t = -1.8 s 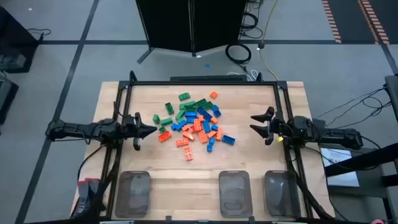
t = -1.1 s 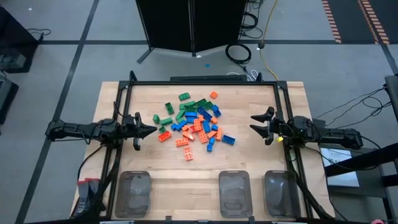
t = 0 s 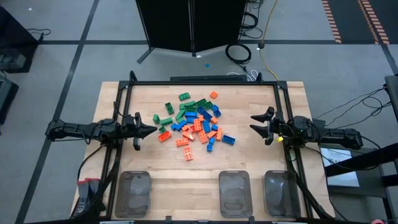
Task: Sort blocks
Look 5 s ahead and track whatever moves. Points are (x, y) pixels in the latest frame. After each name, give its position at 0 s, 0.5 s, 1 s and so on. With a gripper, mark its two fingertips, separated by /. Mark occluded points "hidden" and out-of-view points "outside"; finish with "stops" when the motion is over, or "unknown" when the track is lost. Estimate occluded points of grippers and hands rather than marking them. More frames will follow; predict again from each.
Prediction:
robot's left gripper: (158, 130)/(158, 130) (158, 130)/(158, 130) (158, 130)/(158, 130) (154, 118)/(154, 118) (145, 97)/(145, 97) (161, 121)/(162, 124) (151, 110)/(154, 118) (156, 109)/(156, 116) (156, 112)/(156, 119) (153, 108)/(154, 114) (158, 103)/(159, 110)
robot's right gripper: (250, 125)/(250, 117) (250, 123)/(251, 115) (250, 122)/(251, 115) (251, 118)/(252, 112) stops

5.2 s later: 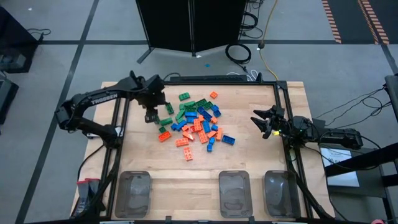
green brick: (156, 119) (156, 119) (156, 119) (156, 119) (155, 118) (154, 117) (148, 128) hidden hidden hidden (136, 180)
robot's left gripper: (156, 108)/(157, 115) (153, 112)/(153, 124) (155, 111)/(154, 123) (154, 115)/(152, 127) (157, 114)/(157, 123) (155, 114)/(155, 119) (146, 128)/(148, 132) (140, 165)/(142, 170) (137, 179)/(138, 186) (140, 170)/(146, 183) (154, 113)/(162, 124)

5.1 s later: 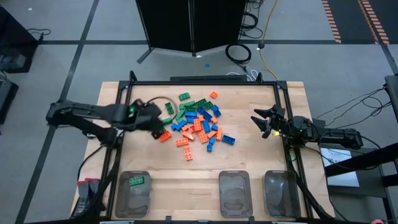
green brick: (166, 121) (166, 121) (166, 121) hidden (165, 110) hidden hidden hidden (142, 200) stops
robot's left gripper: (154, 109)/(163, 121) (160, 107)/(166, 117) (165, 113)/(168, 123) (166, 118)/(167, 121) (159, 116)/(161, 119) (147, 159)/(147, 162) (141, 188)/(141, 192) (132, 184)/(135, 195) (150, 132)/(158, 138) (162, 95)/(170, 97) (165, 107)/(173, 107)

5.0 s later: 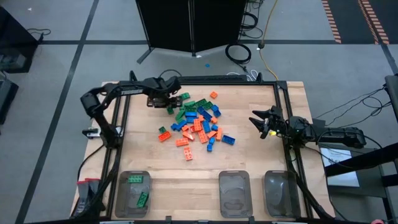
green brick: (169, 108) (169, 108) (170, 110) (162, 123) (154, 136) (146, 155) (137, 181) (132, 197) hidden (130, 192) (130, 192)
robot's left gripper: (165, 107)/(173, 107) (166, 106)/(174, 105) (167, 112)/(175, 111) (171, 110)/(176, 110) (164, 119)/(168, 121) (139, 162)/(141, 167) (137, 186)/(138, 192) (126, 193)/(128, 201) (134, 181)/(140, 191) (145, 124)/(156, 123) (154, 122)/(165, 122)

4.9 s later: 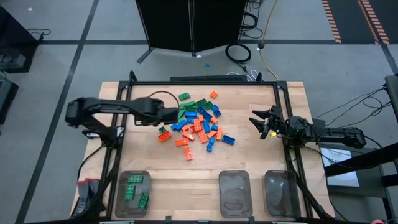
robot's left gripper: (153, 121)/(164, 120) (155, 121)/(165, 123) (155, 128)/(165, 130) (154, 127)/(164, 130) (156, 128)/(164, 130) (158, 131)/(162, 132) (159, 130)/(163, 133) (136, 172)/(141, 175) (134, 186)/(140, 192) (141, 166)/(150, 170) (163, 132)/(171, 137)

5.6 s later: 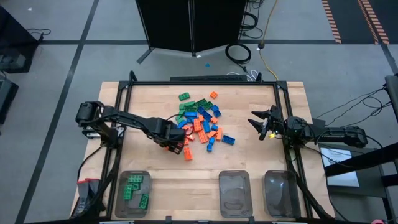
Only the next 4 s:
orange brick: (168, 143) (168, 143) (168, 144) (182, 134) (197, 124) (219, 132) (233, 155) (235, 167) (234, 176)
robot's left gripper: (165, 143)/(172, 147) (163, 141)/(173, 146) (162, 142)/(171, 148) (166, 144)/(169, 146) (196, 131)/(200, 133) (219, 135)/(222, 138) (235, 158)/(237, 162) (235, 173)/(236, 177) (233, 179)/(233, 184)

